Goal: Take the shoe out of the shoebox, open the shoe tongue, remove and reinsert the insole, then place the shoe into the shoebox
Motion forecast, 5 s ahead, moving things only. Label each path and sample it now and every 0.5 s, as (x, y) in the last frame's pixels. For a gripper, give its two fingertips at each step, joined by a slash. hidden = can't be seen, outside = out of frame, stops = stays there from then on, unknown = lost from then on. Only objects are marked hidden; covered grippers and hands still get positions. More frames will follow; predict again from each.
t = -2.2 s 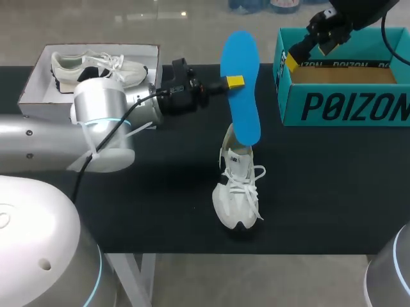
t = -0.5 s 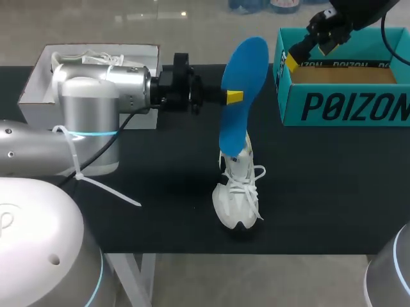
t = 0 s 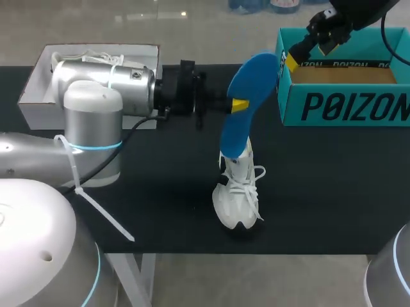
blue and black insole: (246, 103) (237, 126) (236, 129) (235, 133) (234, 128) (232, 110) (232, 97) (233, 95) (233, 106) (234, 108) (234, 102)
robot's left gripper: (248, 103)/(248, 105) (239, 120)/(239, 122) (238, 118)/(237, 120) (239, 120)/(238, 121) (235, 128)/(234, 130) (229, 111)/(229, 112) (234, 92)/(233, 94) (234, 91)/(234, 93) (236, 105)/(235, 106) (233, 102)/(233, 103) (235, 101)/(235, 101)

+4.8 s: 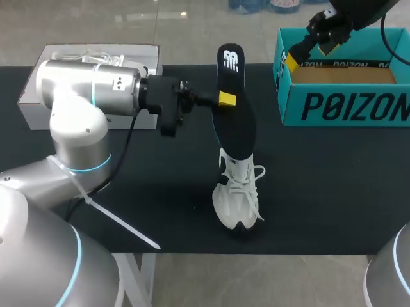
robot's left gripper: (235, 102)/(235, 103) (235, 101)/(235, 101) (235, 101)/(235, 101) (235, 100)/(235, 101) (235, 100)/(235, 101) (235, 100)/(235, 101) (235, 100)/(234, 101) (235, 100)/(234, 101) (235, 100)/(235, 101) (235, 100)/(234, 102) (223, 91)/(218, 115)
robot's right gripper: (289, 68)/(319, 54) (289, 68)/(319, 54) (288, 64)/(313, 59) (280, 86)/(292, 89) (271, 96)/(274, 102) (257, 95)/(261, 100) (246, 101)/(251, 106) (238, 101)/(241, 105) (240, 103)/(240, 104) (239, 104)/(240, 104) (245, 102)/(245, 102)

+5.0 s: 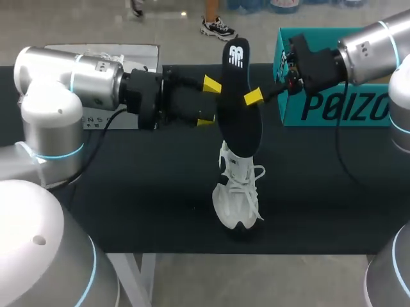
blue and black insole: (239, 99) (241, 98) (243, 95) (247, 95) (247, 95) (247, 95) (247, 95) (247, 95) (247, 95) (249, 91) (247, 89)
robot's left gripper: (221, 92)/(215, 117) (197, 103)/(191, 137) (197, 103)/(190, 137) (190, 95)/(178, 131) (171, 83)/(156, 118) (157, 86)/(134, 117) (144, 86)/(121, 118) stops
robot's right gripper: (245, 102)/(246, 102) (247, 101)/(247, 101) (250, 98)/(250, 98) (254, 98)/(254, 98) (254, 98)/(254, 98) (254, 98)/(254, 98) (254, 98)/(254, 98) (254, 98)/(254, 98) (254, 98)/(254, 98) (256, 96)/(256, 96) (252, 87)/(252, 88)

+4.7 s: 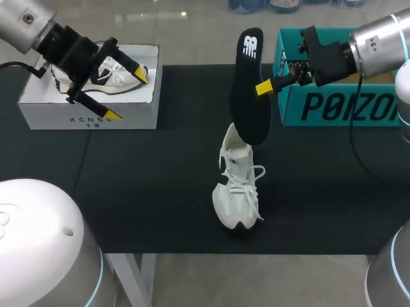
blue and black insole: (250, 88) (244, 89) (243, 92) (248, 97) (246, 104) (242, 111) (241, 107) (240, 111) (238, 124) (237, 138) (237, 145)
robot's right gripper: (257, 92)/(257, 92) (248, 93)/(249, 93) (250, 96)/(250, 96) (254, 102)/(255, 102) (251, 109)/(251, 109) (247, 116)/(248, 116) (245, 109)/(245, 109) (246, 114)/(247, 114) (243, 130)/(243, 130) (243, 147)/(243, 147) (241, 153)/(242, 153)

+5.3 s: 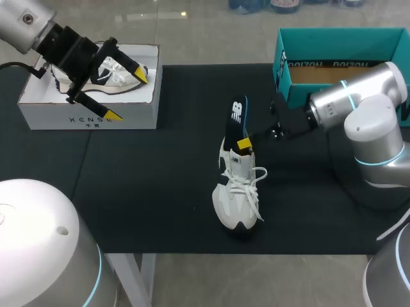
blue and black insole: (237, 146) (237, 146) (237, 152) (237, 162) (237, 164) (238, 166) (238, 173) (239, 173) (242, 172) (245, 175) (245, 175)
robot's right gripper: (239, 147)/(241, 145) (240, 135)/(242, 134) (242, 144)/(242, 144) (241, 155)/(242, 155) (239, 140)/(243, 138) (241, 145)/(242, 145) (240, 158)/(240, 158) (237, 151)/(241, 149) (239, 129)/(251, 124) (237, 127)/(256, 123) (238, 126)/(262, 124)

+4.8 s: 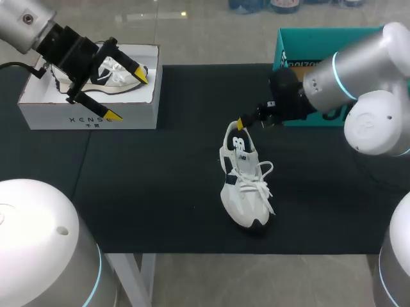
robot's right gripper: (239, 127)/(262, 125) (237, 130)/(263, 126) (235, 137)/(251, 134) (238, 145)/(238, 145) (235, 155)/(235, 155) (235, 149)/(235, 149) (243, 143)/(243, 143) (242, 152)/(242, 152) (242, 148)/(242, 148) (243, 146)/(243, 146) (241, 156)/(241, 156)

